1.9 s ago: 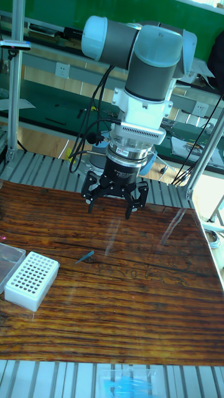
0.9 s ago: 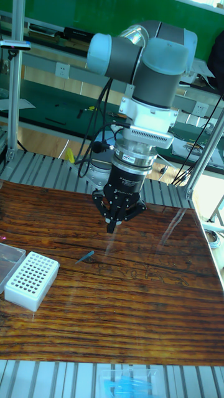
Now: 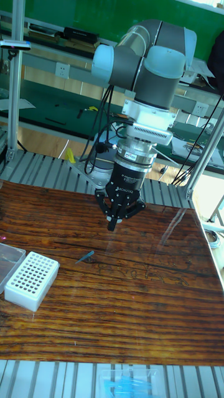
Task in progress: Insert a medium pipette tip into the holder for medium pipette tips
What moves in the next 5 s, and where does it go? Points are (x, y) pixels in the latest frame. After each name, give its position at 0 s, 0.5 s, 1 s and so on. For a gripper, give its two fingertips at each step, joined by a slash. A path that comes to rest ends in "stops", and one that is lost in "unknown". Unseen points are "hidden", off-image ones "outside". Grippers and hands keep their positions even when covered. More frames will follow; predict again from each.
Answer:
black two-finger gripper: (109, 230)/(112, 230) (105, 228)/(108, 228) (104, 229)/(107, 230) (105, 232)/(108, 233) (107, 234)/(110, 234) (110, 232)/(112, 233) (111, 231)/(114, 232) stops

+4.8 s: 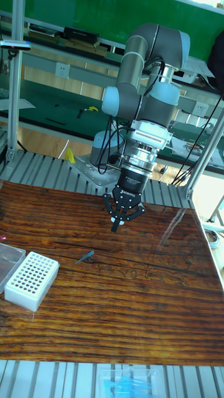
black two-finger gripper: (112, 232)/(115, 232) (112, 232)/(115, 232) (112, 232)/(115, 233) (112, 231)/(114, 232) (111, 231)/(113, 232) (111, 232)/(114, 233) (107, 230)/(109, 231) (99, 229)/(105, 230) (95, 231)/(107, 235) (91, 234)/(108, 241) (89, 237)/(105, 244)

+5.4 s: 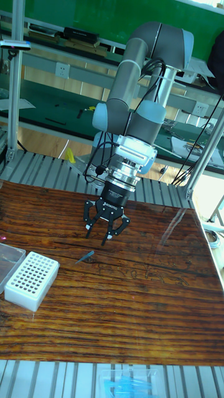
black two-finger gripper: (87, 238)/(103, 245) (88, 241)/(103, 248) (89, 244)/(104, 250) (86, 246)/(101, 253) (84, 248)/(99, 255) (84, 250)/(98, 257) (84, 250)/(97, 257) (84, 251)/(97, 258) (84, 251)/(96, 258) (84, 251)/(95, 257) (85, 251)/(94, 256)

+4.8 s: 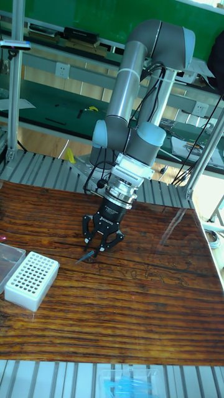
black two-finger gripper: (85, 251)/(95, 257) (85, 250)/(93, 255) (85, 249)/(91, 253) (85, 248)/(90, 251) (84, 247)/(93, 251) (83, 246)/(95, 250) (83, 248)/(93, 252) (82, 249)/(92, 253) (82, 249)/(92, 253) (83, 249)/(93, 253) (84, 249)/(95, 253)

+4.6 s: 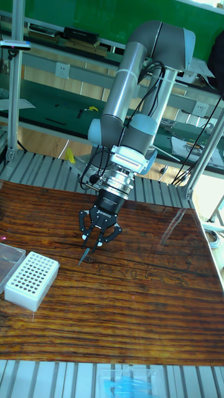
black two-finger gripper: (83, 249)/(93, 253) (85, 249)/(95, 254) (87, 250)/(98, 254) (90, 250)/(100, 254) (85, 249)/(96, 252) (82, 248)/(92, 251) (80, 247)/(90, 251) (81, 246)/(90, 250) (82, 245)/(91, 249) stops

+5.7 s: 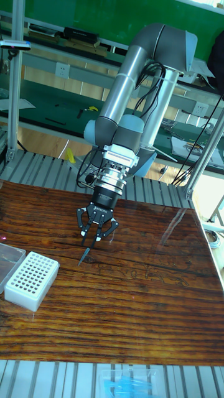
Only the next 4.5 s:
black two-finger gripper: (82, 245)/(92, 249) (82, 246)/(91, 249) (82, 246)/(91, 250) (82, 247)/(91, 251) (82, 248)/(90, 252) (82, 248)/(90, 252) (82, 249)/(91, 252) (83, 249)/(90, 252) stops

